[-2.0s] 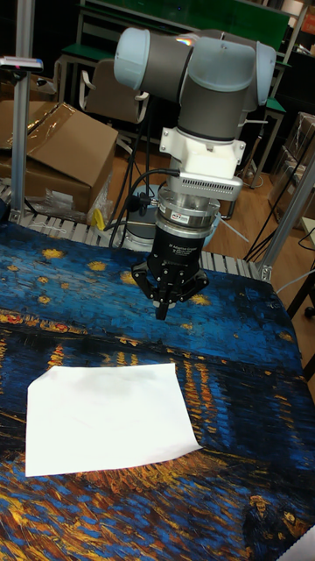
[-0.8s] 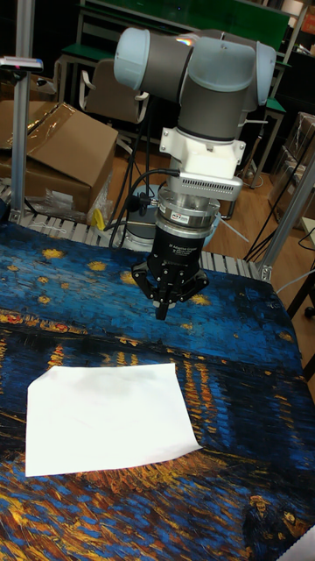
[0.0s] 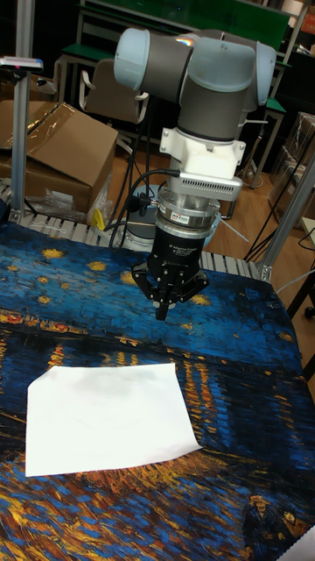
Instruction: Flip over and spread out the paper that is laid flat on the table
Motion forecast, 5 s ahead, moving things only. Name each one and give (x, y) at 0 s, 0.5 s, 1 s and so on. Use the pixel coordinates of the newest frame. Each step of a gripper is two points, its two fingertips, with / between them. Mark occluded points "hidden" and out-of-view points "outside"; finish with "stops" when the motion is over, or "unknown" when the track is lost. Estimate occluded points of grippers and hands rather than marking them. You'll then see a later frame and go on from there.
black two-finger gripper: (158, 319)/(162, 319) (158, 319)/(162, 319) (158, 319)/(162, 319) (157, 319)/(162, 319) (157, 319)/(162, 319) (154, 321)/(158, 322) (149, 325)/(153, 326) (143, 329)/(148, 329) (141, 330)/(145, 330) (139, 331)/(143, 331) (136, 331)/(141, 331)

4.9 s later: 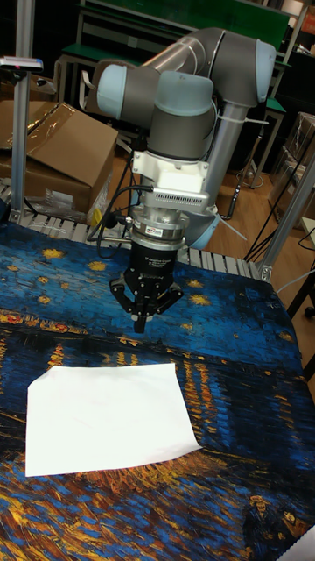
black two-finger gripper: (137, 332)/(141, 332) (134, 327)/(138, 328) (131, 323)/(135, 323) (121, 328)/(125, 329) (106, 336)/(113, 337) (80, 347)/(93, 349) (54, 359)/(74, 362) (37, 367)/(62, 370) (36, 370)/(59, 373) (35, 373)/(57, 376) (34, 375)/(55, 377)

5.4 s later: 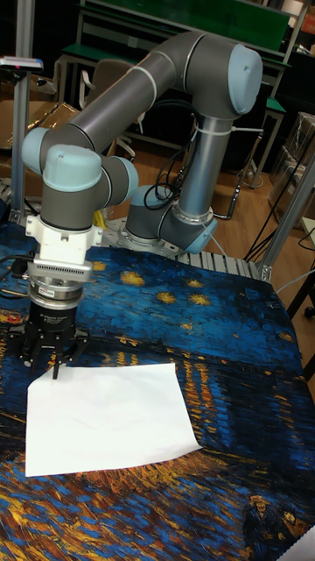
white paper sheet: (107, 417) (107, 417) (106, 416) (105, 410) (104, 385) (89, 382) (79, 379) (90, 377) (102, 376) (112, 373) (111, 367)
black two-finger gripper: (32, 376)/(55, 379) (32, 378)/(55, 381) (33, 377)/(50, 380) (33, 376)/(44, 377) (31, 373)/(35, 374) (16, 368)/(21, 369) (8, 364)/(13, 365) (23, 363)/(28, 364) (38, 362)/(42, 363) (51, 358)/(55, 359) (55, 339)/(59, 340)

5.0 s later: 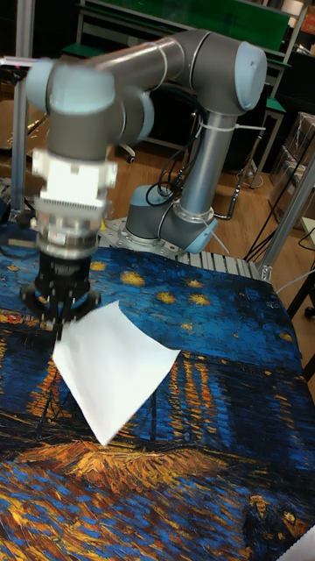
white paper sheet: (111, 367) (111, 361) (110, 354) (107, 342) (101, 327) (97, 313) (96, 299) (94, 285) (99, 281) (106, 280) (95, 281)
black two-finger gripper: (55, 339)/(59, 340) (60, 332)/(64, 333) (66, 323)/(71, 323) (71, 305)/(76, 306) (76, 282)/(81, 283) (80, 262)/(85, 263) (85, 246)/(90, 247) (90, 231)/(95, 232) (95, 227)/(100, 228) (99, 225)/(104, 226) (92, 227)/(97, 228)

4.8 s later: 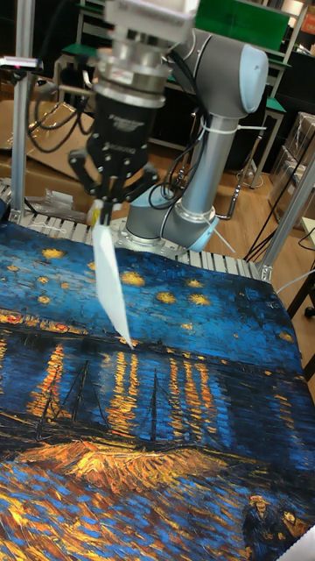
white paper sheet: (110, 279) (74, 285) (38, 291) (42, 305) (61, 325) (65, 333) (60, 364) (47, 418) stops
black two-finger gripper: (102, 224)/(107, 225) (77, 232)/(82, 233) (51, 240)/(56, 241) (68, 256)/(73, 257) (104, 282)/(109, 283) (113, 287)/(122, 289) (120, 291)/(133, 294) (127, 295)/(143, 298) (128, 293)/(138, 294) (128, 290)/(133, 291) (119, 281)/(123, 282)

